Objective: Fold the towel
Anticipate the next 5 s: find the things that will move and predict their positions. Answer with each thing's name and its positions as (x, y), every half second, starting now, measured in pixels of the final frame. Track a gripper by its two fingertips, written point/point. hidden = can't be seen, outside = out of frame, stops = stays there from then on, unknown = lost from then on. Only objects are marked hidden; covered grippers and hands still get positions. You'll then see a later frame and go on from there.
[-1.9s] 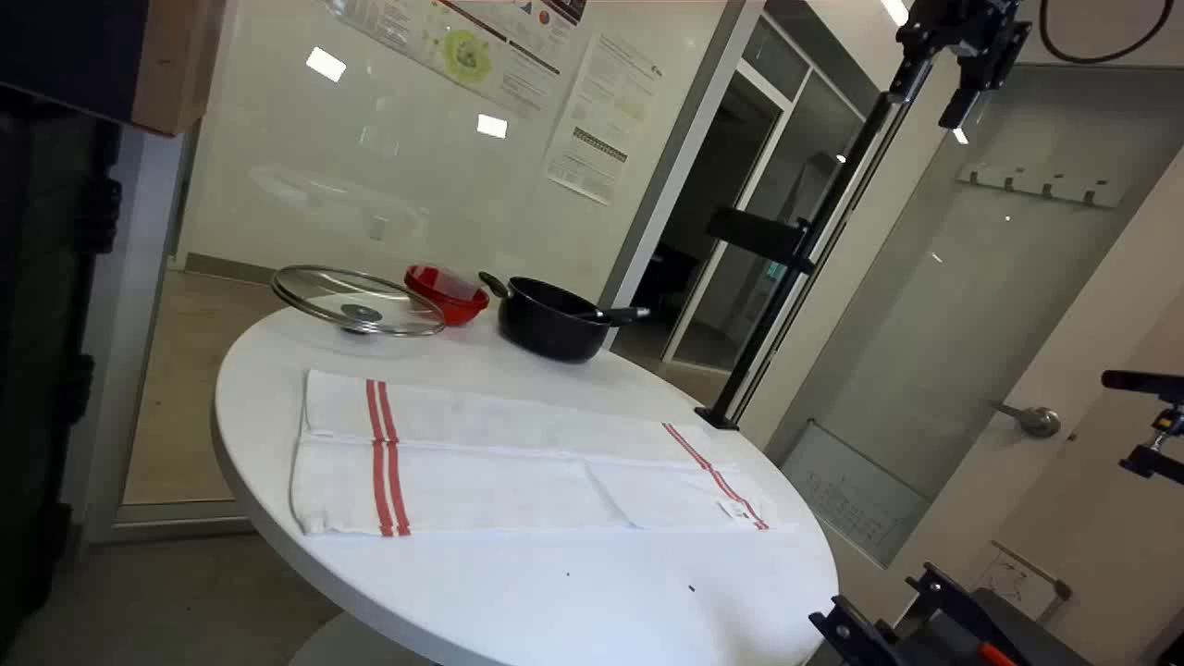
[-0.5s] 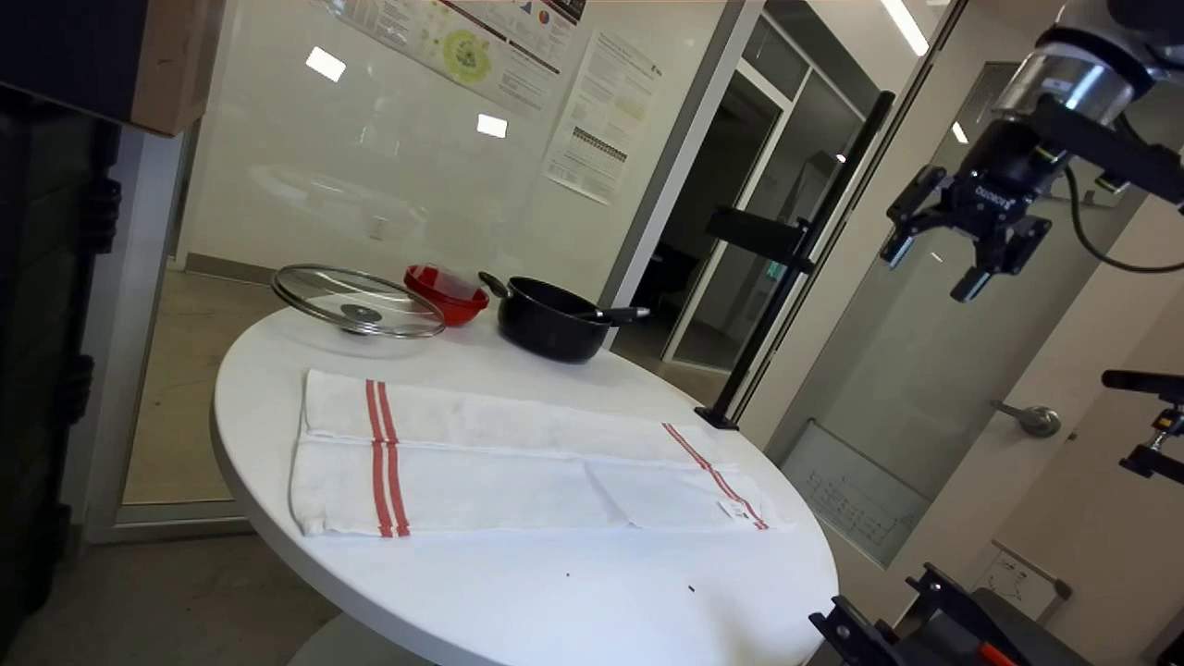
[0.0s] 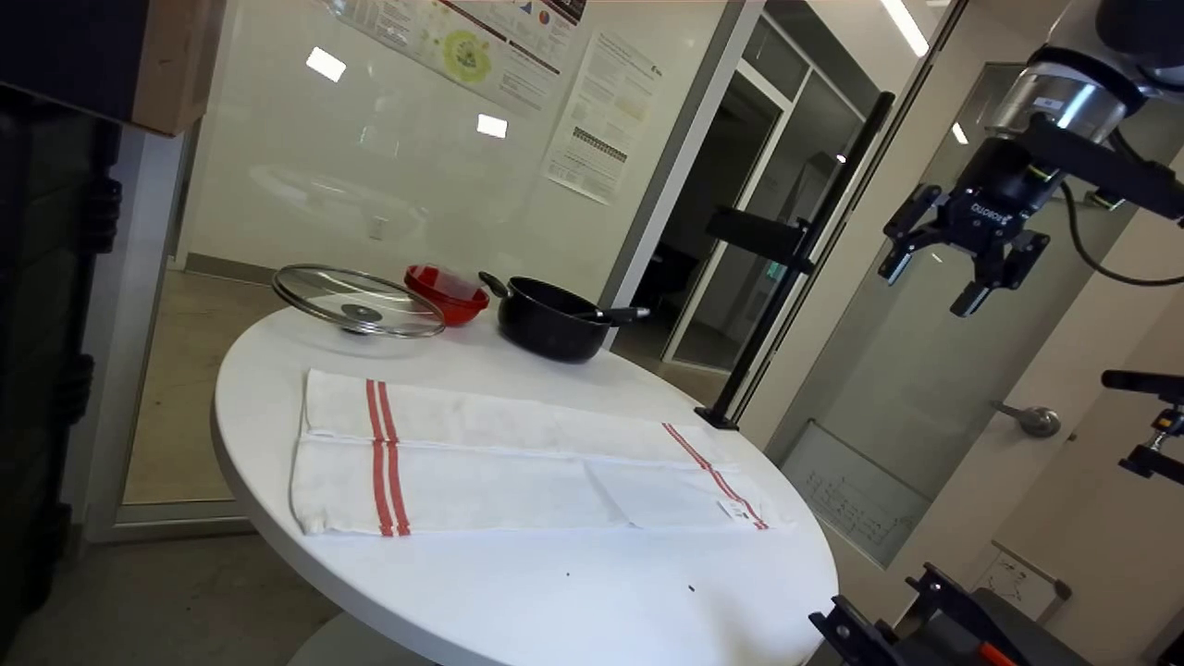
gripper: (952, 311)/(885, 284) (907, 357)/(842, 333) (897, 421)/(833, 405) (897, 433)/(832, 418) (874, 432)/(811, 413) (855, 468)/(794, 449) (849, 470)/(788, 453) (832, 481)/(773, 463) (823, 513)/(765, 496) (784, 513)/(751, 502) (768, 503)/(766, 503)

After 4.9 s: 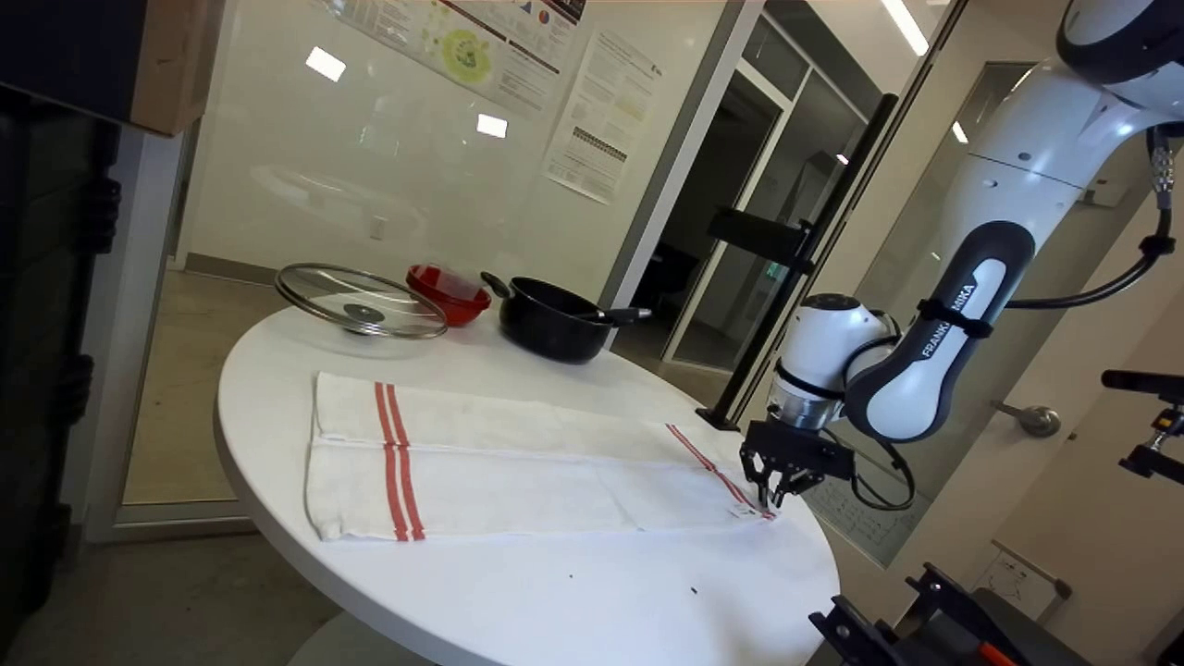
gripper: (771, 506)/(761, 503) (768, 505)/(768, 505) (755, 461)/(755, 461) (750, 436)/(749, 436) (768, 461)/(767, 460) (762, 465)/(761, 465) (735, 445)/(734, 444) (730, 416)/(729, 415) (748, 423)/(747, 423) (739, 427)/(738, 426) (712, 403)/(711, 403)

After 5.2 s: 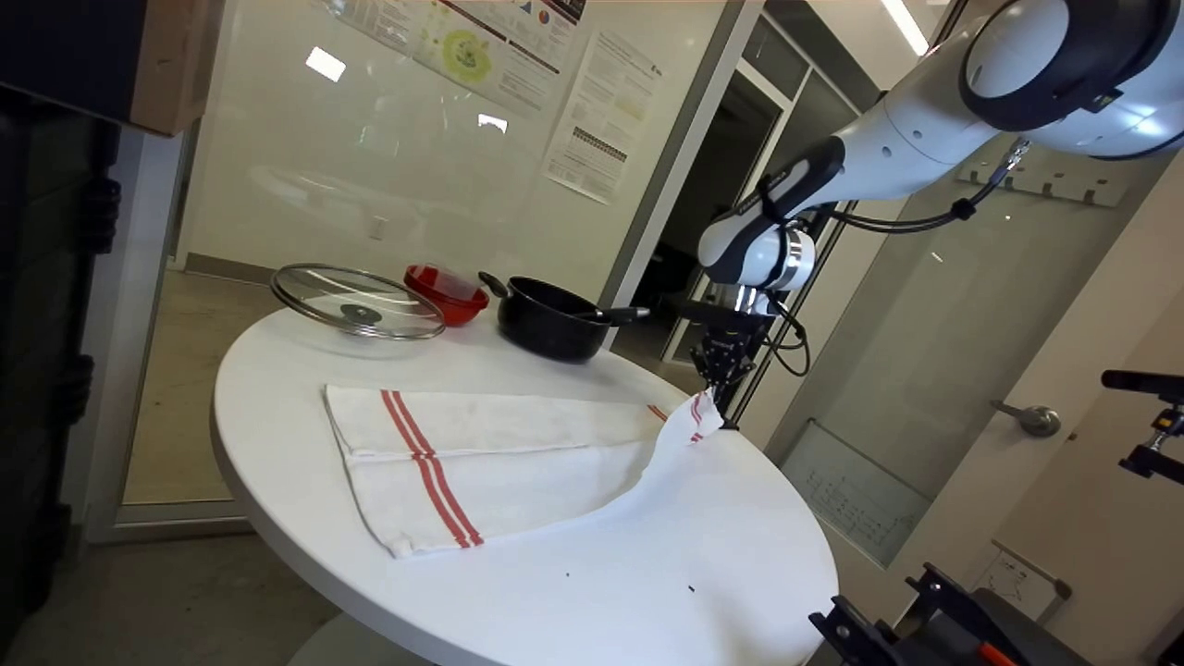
gripper: (713, 403)/(712, 403) (703, 404)/(703, 403) (690, 425)/(690, 425) (691, 424)/(690, 423) (695, 416)/(674, 404) (699, 396)/(668, 374) (715, 381)/(685, 355) (712, 409)/(673, 385) (661, 446)/(611, 425) (634, 471)/(574, 452) (630, 469)/(562, 446)

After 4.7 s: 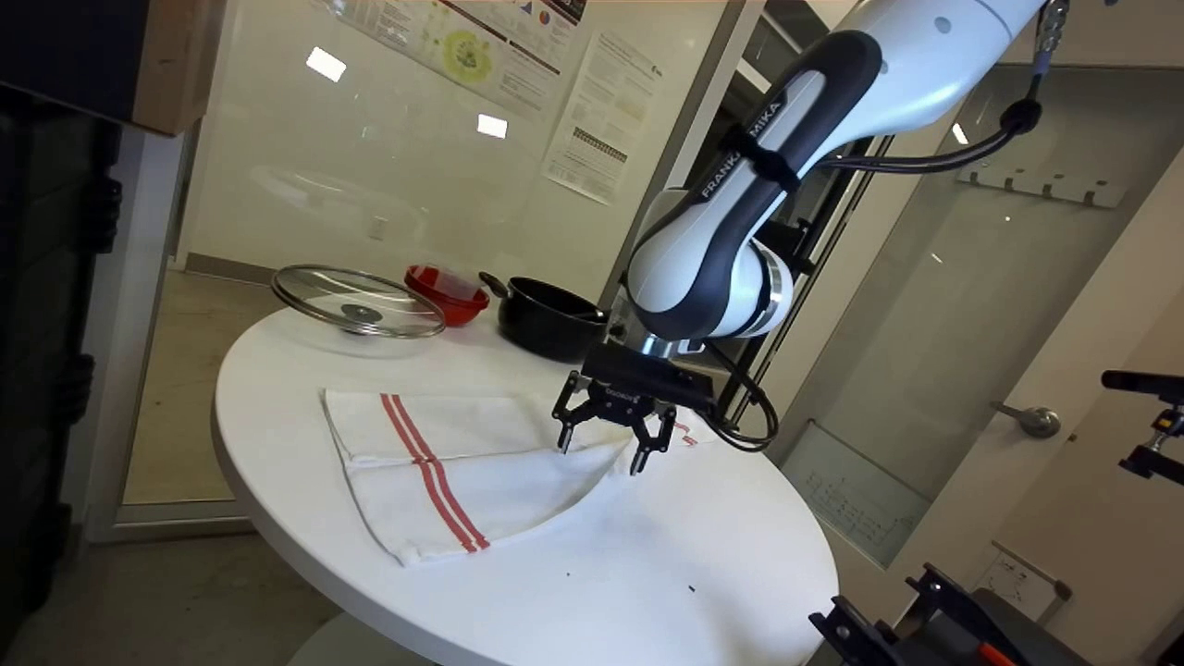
white towel with red stripes: (511, 466) (511, 466) (511, 466) (511, 466) (511, 466) (511, 466) (511, 466) (511, 466) (512, 461) (519, 442) (523, 428)
gripper: (629, 472)/(565, 452) (633, 468)/(565, 446) (653, 453)/(596, 421) (622, 436)/(571, 398) (567, 478)/(498, 440) (519, 507)/(436, 466) (500, 562)/(407, 521) (476, 581)/(422, 555) (447, 548)/(438, 544) (472, 451)/(472, 451) (502, 387)/(502, 387)

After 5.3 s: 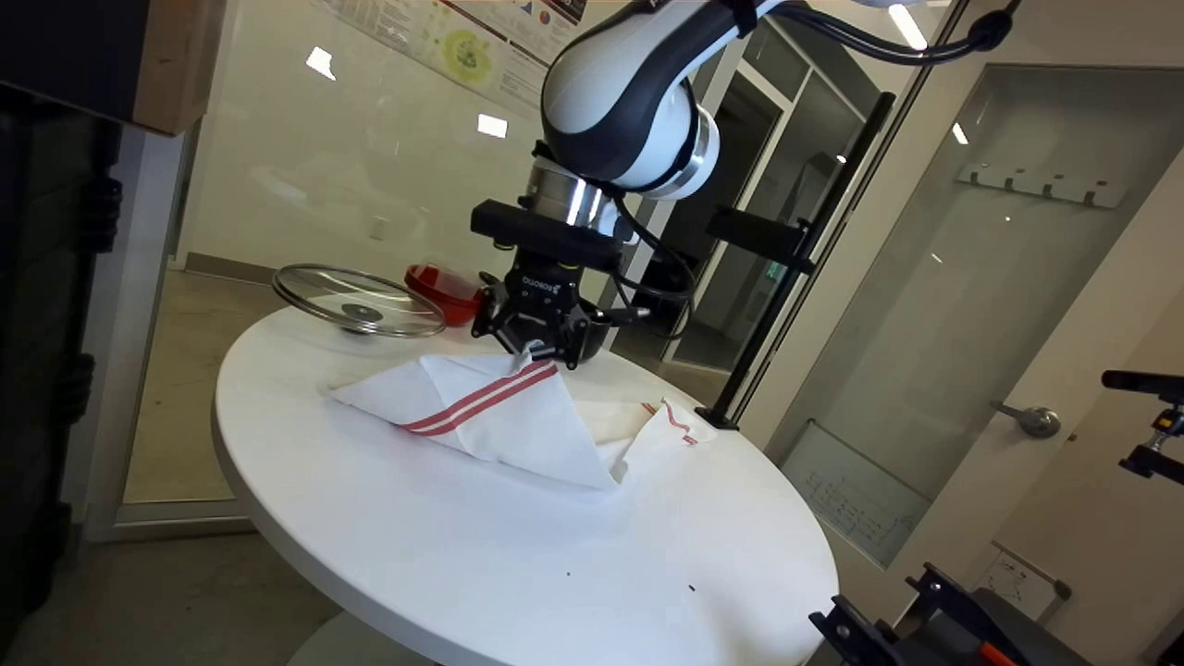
white towel with red stripes: (525, 422) (522, 418) (518, 414) (514, 412) (512, 425) (511, 438) (505, 429) (498, 419) (492, 409) stops
gripper: (518, 379)/(518, 379) (457, 387)/(457, 387) (418, 381)/(418, 381) (459, 355)/(459, 355) (473, 387)/(473, 387) (440, 432)/(440, 432) (352, 374)/(352, 374) (368, 330)/(361, 325) (419, 353)/(378, 324) (479, 375)/(422, 337) (543, 355)/(502, 320)

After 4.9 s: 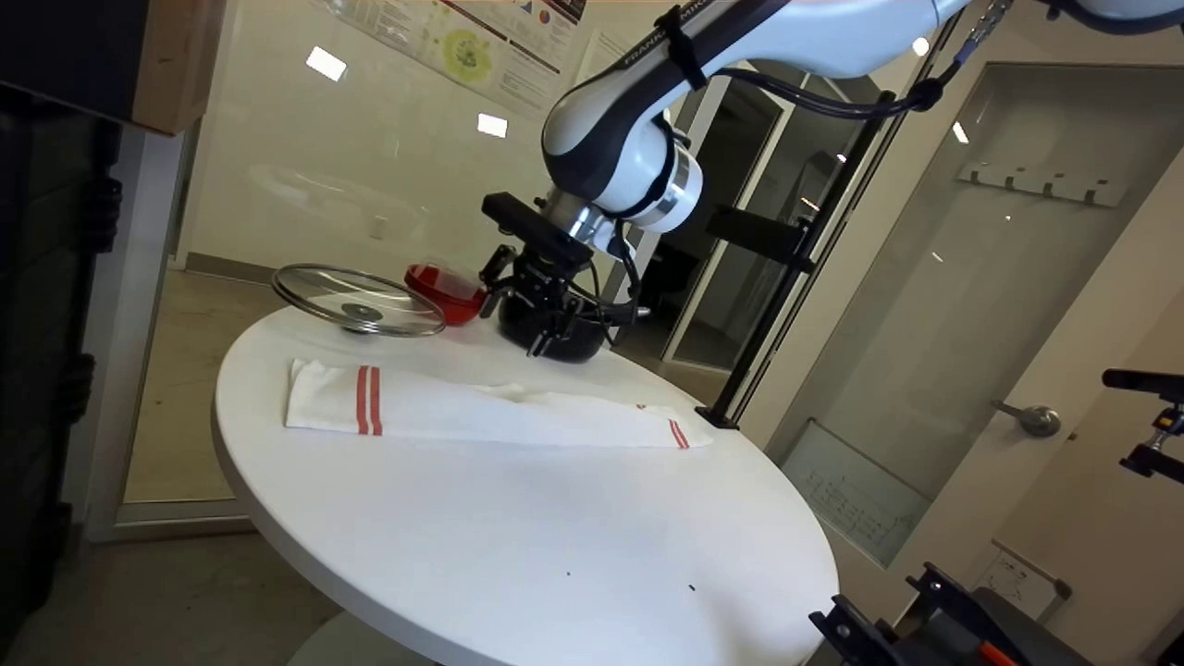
gripper: (529, 357)/(484, 321) (578, 349)/(550, 316) (641, 341)/(627, 312) (663, 348)/(653, 322) (683, 356)/(686, 336) (697, 381)/(709, 366) (689, 380)/(708, 366) (677, 383)/(699, 370) (676, 406)/(698, 393) (677, 432)/(697, 423) (678, 425)/(684, 421)

